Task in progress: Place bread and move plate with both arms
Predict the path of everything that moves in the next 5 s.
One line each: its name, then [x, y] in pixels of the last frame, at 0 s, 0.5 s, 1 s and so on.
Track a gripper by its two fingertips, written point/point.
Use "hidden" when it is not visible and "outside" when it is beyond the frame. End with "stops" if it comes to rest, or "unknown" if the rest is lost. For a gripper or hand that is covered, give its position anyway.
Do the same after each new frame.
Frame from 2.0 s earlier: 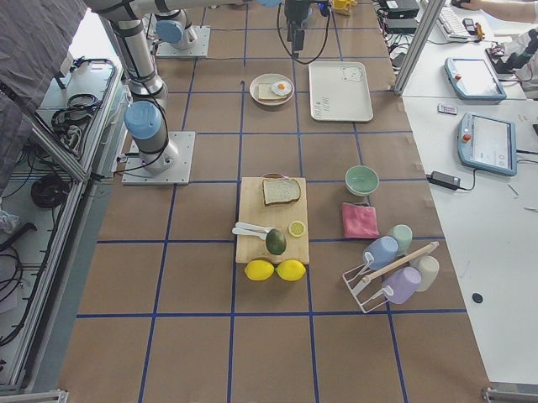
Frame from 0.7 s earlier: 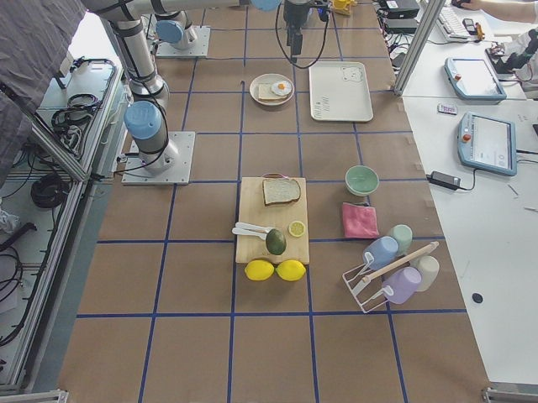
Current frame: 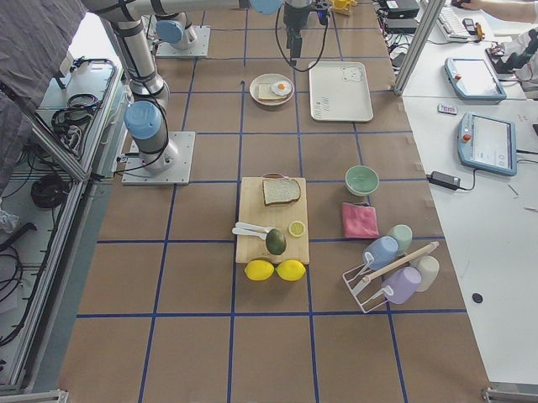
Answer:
robot's right gripper: [290, 49]/[292, 65] [290, 51]/[292, 66] [289, 50]/[292, 66] [290, 50]/[292, 66] [290, 50]/[292, 66] [289, 59]/[292, 75] [292, 130]/[292, 146] [286, 165]/[286, 181] [283, 175]/[283, 191] [282, 177]/[282, 193] [281, 179]/[281, 194]

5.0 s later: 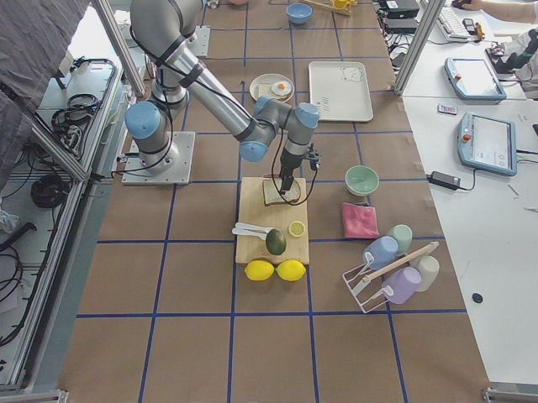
top bread slice: [282, 191] [281, 191] [280, 191] [280, 187] [288, 155] [283, 109] [279, 77] [275, 79] [272, 82] [271, 84] [271, 86]
robot's right gripper: [281, 179]/[281, 194] [280, 183]/[280, 195] [279, 187]/[279, 194] [277, 185]/[277, 187] [286, 153]/[286, 154] [288, 96]/[288, 97] [276, 73]/[276, 74] [270, 78]/[270, 78] [269, 81]/[268, 81] stops

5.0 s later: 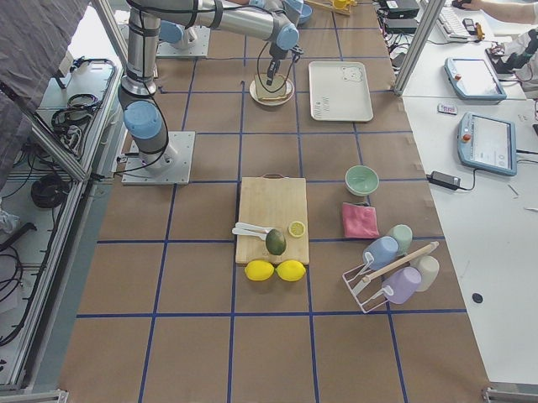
robot's left gripper: outside outside outside outside outside outside outside outside outside/[286, 8] [276, 30]/[278, 41] [269, 58]/[272, 69]
robot's right gripper: [269, 84]/[268, 85] [273, 80]/[271, 83] [274, 77]/[271, 81] [277, 68]/[273, 74] [294, 51]/[291, 61] [308, 40]/[313, 54] [293, 32]/[302, 47] [288, 37]/[296, 52] [291, 39]/[298, 55] [290, 42]/[296, 58] [289, 42]/[295, 59]

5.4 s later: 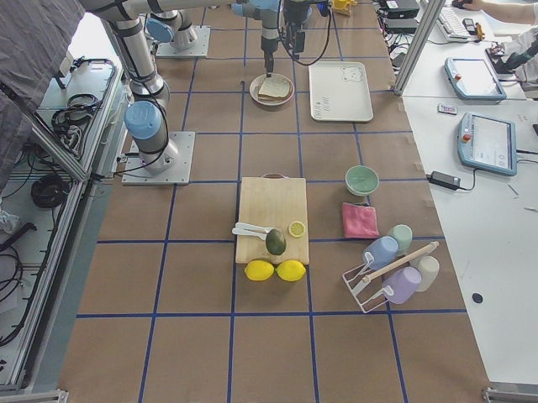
top bread slice: [274, 87] [275, 86] [276, 84] [286, 78] [307, 75] [330, 73] [334, 77] [336, 82] stops
round cream plate: [272, 90] [272, 88] [273, 87] [283, 80] [304, 76] [327, 72] [331, 77] [332, 84] stops
robot's left gripper: [268, 67]/[270, 77] [268, 72]/[269, 77] [270, 73]/[270, 73] [279, 63]/[279, 64] [299, 53]/[299, 53] [320, 55]/[321, 55] [328, 65]/[328, 65] [327, 68]/[327, 69] [324, 53]/[329, 60] [302, 24]/[308, 33] outside/[283, 7]

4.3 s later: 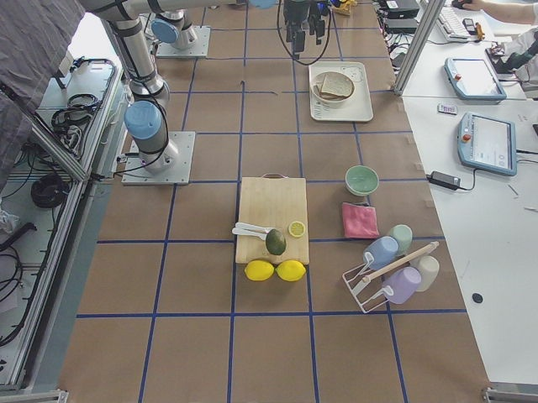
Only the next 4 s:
robot's left gripper: [314, 36]/[320, 45] [287, 7]/[292, 18] outside outside stops

